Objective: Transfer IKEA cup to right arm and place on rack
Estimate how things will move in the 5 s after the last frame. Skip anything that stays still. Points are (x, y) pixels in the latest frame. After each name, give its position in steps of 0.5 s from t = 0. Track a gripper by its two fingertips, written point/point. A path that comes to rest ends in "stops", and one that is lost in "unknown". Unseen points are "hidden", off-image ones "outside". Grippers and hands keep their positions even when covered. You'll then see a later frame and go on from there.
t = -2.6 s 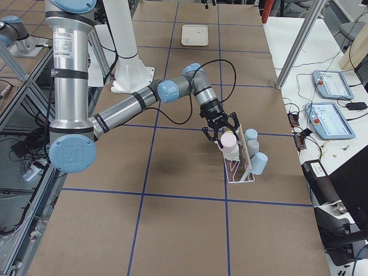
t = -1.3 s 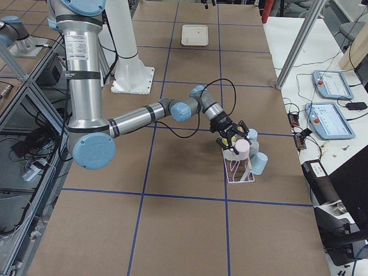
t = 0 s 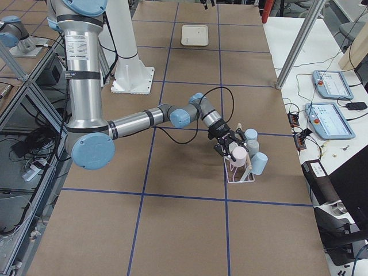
pink cup: (239, 156) (238, 157) (238, 159) (237, 160) (235, 162) stops
robot's left gripper: (213, 8)/(206, 11) (213, 8)/(206, 11) (213, 8)/(206, 11) (213, 8)/(206, 11) (213, 8)/(206, 11) (213, 8)/(206, 11) (213, 8)/(206, 11) (213, 8)/(206, 11) (212, 8)/(206, 11) (211, 3)/(208, 7) outside/(209, 3)
robot's right gripper: (236, 161)/(247, 153) (235, 164)/(246, 155) (235, 165)/(246, 156) (233, 164)/(247, 153) (235, 157)/(250, 145) (238, 158)/(257, 151) (229, 158)/(243, 165) (219, 165)/(226, 182) (206, 181)/(208, 201) stops

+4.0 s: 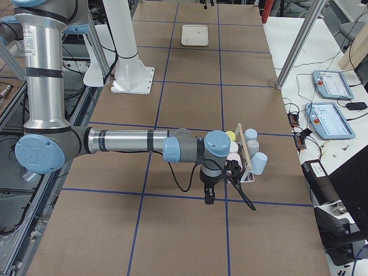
robot's left gripper: (212, 8)/(206, 11) (211, 3)/(208, 7) outside/(208, 3) outside outside outside outside outside outside outside outside
robot's right gripper: (206, 181)/(208, 201) (207, 179)/(208, 199) (207, 179)/(208, 198) (207, 179)/(207, 198) (202, 178)/(202, 198) (199, 174)/(199, 194) stops

